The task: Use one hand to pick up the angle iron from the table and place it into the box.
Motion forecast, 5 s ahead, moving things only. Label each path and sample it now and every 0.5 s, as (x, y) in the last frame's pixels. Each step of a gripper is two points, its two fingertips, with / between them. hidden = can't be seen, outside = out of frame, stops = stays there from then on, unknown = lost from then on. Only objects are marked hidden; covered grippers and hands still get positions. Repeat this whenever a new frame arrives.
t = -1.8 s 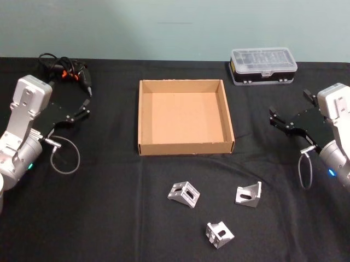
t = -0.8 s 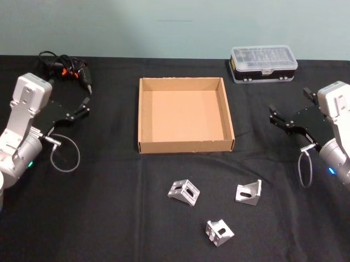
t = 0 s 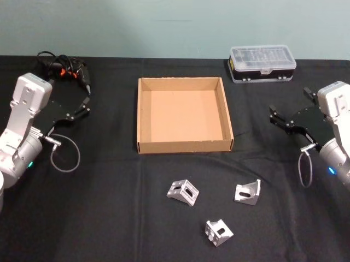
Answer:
robot's right gripper: (272, 109)/(305, 92) (280, 88)/(315, 70) (286, 89)/(317, 66) (281, 126)/(303, 97) (275, 165)/(290, 133) (268, 189)/(276, 155) (260, 202)/(266, 168) (258, 208)/(263, 174) (252, 214)/(258, 180) (251, 211)/(257, 179) (252, 201)/(256, 182)

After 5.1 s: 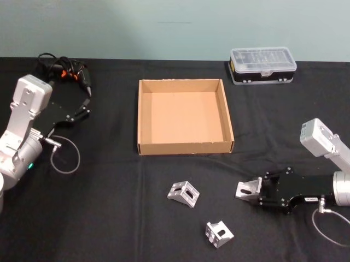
silver angle bracket: (249, 190) (247, 185) (244, 130) (219, 101) (207, 104) (199, 114) (194, 114) stops
robot's right gripper: (251, 198)/(255, 183) (250, 195)/(253, 181) (245, 142)/(250, 128) (216, 107)/(224, 95) (203, 107)/(211, 96) (201, 112)/(211, 98) (199, 115)/(217, 91) (211, 101)/(231, 76) (230, 126)/(245, 94) (234, 174)/(238, 136) (238, 204)/(233, 164)

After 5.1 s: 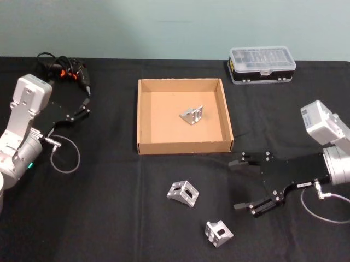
silver angle bracket: (219, 234) (219, 234) (219, 234) (219, 234) (219, 234) (219, 234) (219, 234) (220, 235) (220, 230) (208, 166) (189, 123)
robot's right gripper: (237, 208)/(232, 167) (233, 227)/(221, 185) (232, 238)/(217, 196) (228, 246)/(211, 204) (226, 252)/(207, 211) (222, 256)/(203, 216) (223, 257)/(204, 218) (217, 249)/(207, 228) (216, 242)/(208, 223) (203, 178)/(200, 159) (178, 108)/(184, 94)

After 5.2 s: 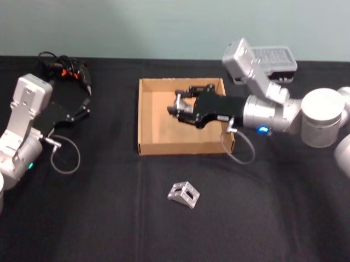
silver angle bracket: (182, 105) (178, 113) (177, 121) (176, 126) stops
robot's right gripper: (170, 110)/(177, 96) (166, 119)/(172, 106) (167, 124)/(176, 105) (172, 117)/(188, 89) (195, 105)/(215, 76) (201, 144)/(218, 111) (195, 180)/(210, 147) (186, 197)/(200, 163) (181, 204)/(194, 170) (178, 208)/(189, 174) (175, 208)/(186, 175)

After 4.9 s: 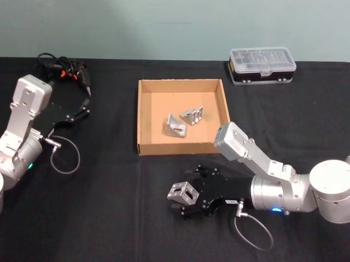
silver angle bracket: (184, 193) (183, 194) (184, 194) (183, 193) (183, 184) (183, 170) (197, 129) (213, 113) (214, 116) (211, 122) (209, 128)
robot's right gripper: (175, 207)/(187, 175) (172, 210)/(184, 178) (174, 209)/(186, 177) (177, 204)/(187, 178) (181, 197)/(187, 183) (181, 186)/(187, 172) (193, 134)/(201, 121) (210, 119)/(219, 108) (210, 122)/(219, 111) (206, 125)/(215, 114) (203, 129)/(218, 109)

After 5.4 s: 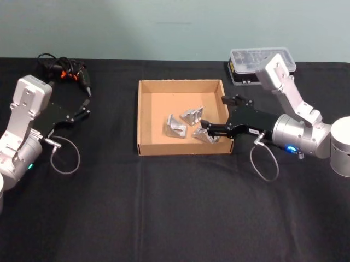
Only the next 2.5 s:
robot's right gripper: (203, 123)/(223, 99) (226, 90)/(253, 70) (254, 90)/(284, 75) (252, 97)/(282, 83) stops

